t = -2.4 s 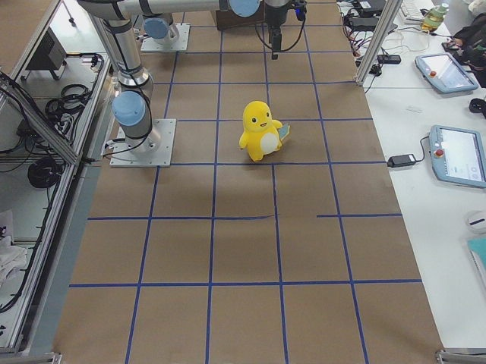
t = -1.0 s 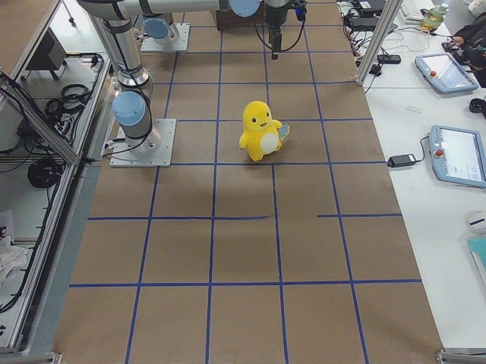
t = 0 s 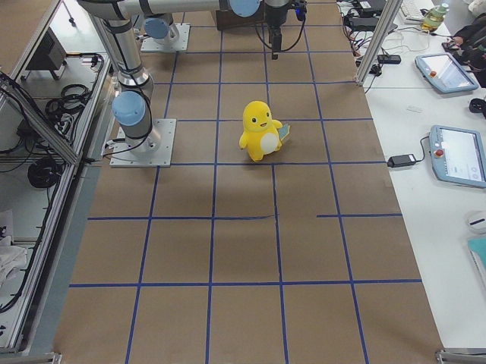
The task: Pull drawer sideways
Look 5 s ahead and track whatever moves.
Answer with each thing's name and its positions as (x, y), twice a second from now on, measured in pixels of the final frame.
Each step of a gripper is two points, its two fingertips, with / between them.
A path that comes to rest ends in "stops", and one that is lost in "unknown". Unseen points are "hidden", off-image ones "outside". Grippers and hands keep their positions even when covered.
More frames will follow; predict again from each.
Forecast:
robot's left gripper: outside outside/(259, 5) outside/(261, 12) outside/(259, 10) outside/(256, 12) outside/(254, 12) (252, 0)/(253, 11) (250, 0)/(251, 10) (251, 2)/(251, 7) stops

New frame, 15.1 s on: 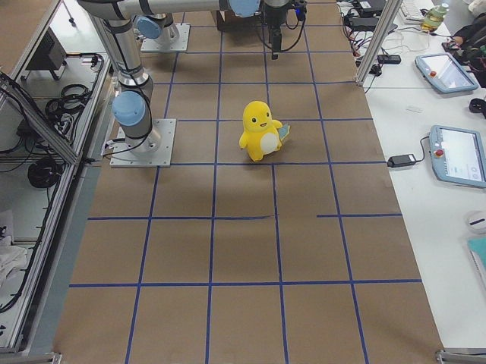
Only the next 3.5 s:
robot's left gripper: (258, 12)/(258, 15) (259, 12)/(259, 15) (259, 12)/(260, 16) (259, 7)/(261, 20) outside/(268, 16) outside outside outside

